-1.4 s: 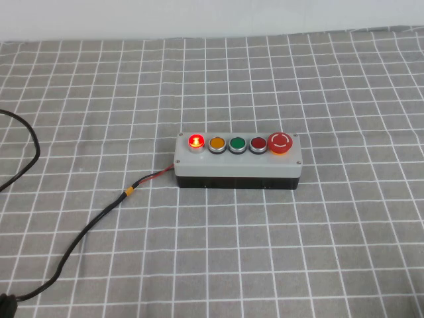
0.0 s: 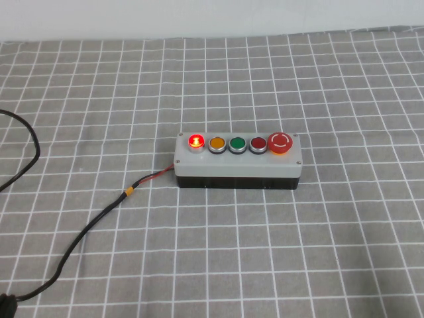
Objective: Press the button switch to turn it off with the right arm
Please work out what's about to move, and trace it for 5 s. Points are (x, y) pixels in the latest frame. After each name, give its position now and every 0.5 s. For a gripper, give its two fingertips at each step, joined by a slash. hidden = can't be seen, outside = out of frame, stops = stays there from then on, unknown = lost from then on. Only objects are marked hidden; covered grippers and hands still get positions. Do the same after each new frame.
robot's right gripper: outside outside outside (415, 73)/(415, 73) (267, 93)/(267, 93) (200, 122)/(200, 122) (199, 134)/(199, 134) (204, 139)/(204, 139) (213, 77)/(213, 77) outside outside

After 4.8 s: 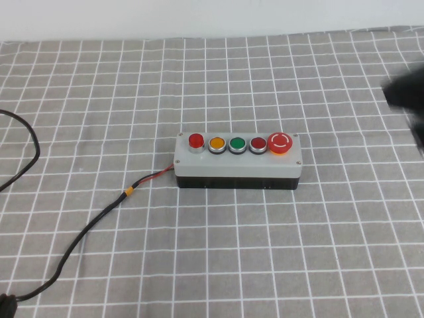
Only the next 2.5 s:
robot's right gripper: (392, 91)/(392, 91) outside outside outside outside outside

